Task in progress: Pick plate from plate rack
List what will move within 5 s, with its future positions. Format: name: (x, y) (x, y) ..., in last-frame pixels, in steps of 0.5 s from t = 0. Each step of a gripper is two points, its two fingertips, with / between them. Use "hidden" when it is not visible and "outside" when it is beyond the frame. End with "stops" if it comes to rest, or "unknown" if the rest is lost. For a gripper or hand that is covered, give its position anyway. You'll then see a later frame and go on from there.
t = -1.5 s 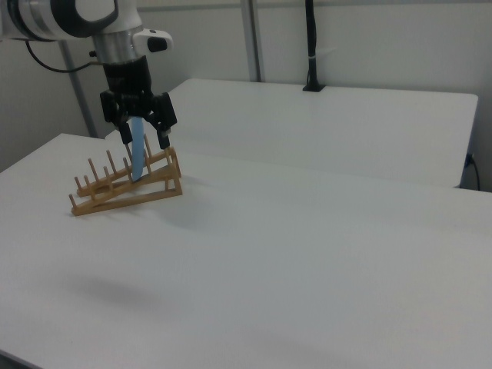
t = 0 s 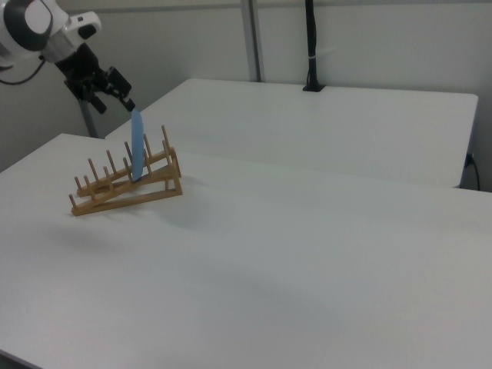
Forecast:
blue plate: (138, 145) (138, 145) (137, 142) (136, 135) (134, 127) (142, 133) (158, 150) (160, 184) (142, 243) (142, 269) (145, 280)
gripper: (132, 109)/(106, 111) (136, 139)/(123, 141) (140, 144)/(130, 146) (138, 143)/(136, 144) (145, 135)/(144, 135) (158, 112)/(156, 112) (189, 129)/(188, 129) (194, 179)/(192, 179) (183, 241)/(181, 241) (189, 274)/(187, 274) (203, 266)/(180, 264)

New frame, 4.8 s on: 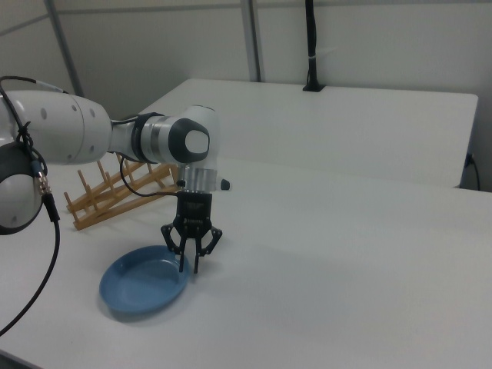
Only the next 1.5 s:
gripper: (195, 274)/(184, 273) (210, 233)/(173, 232) (190, 170)/(153, 170) (163, 145)/(129, 143)

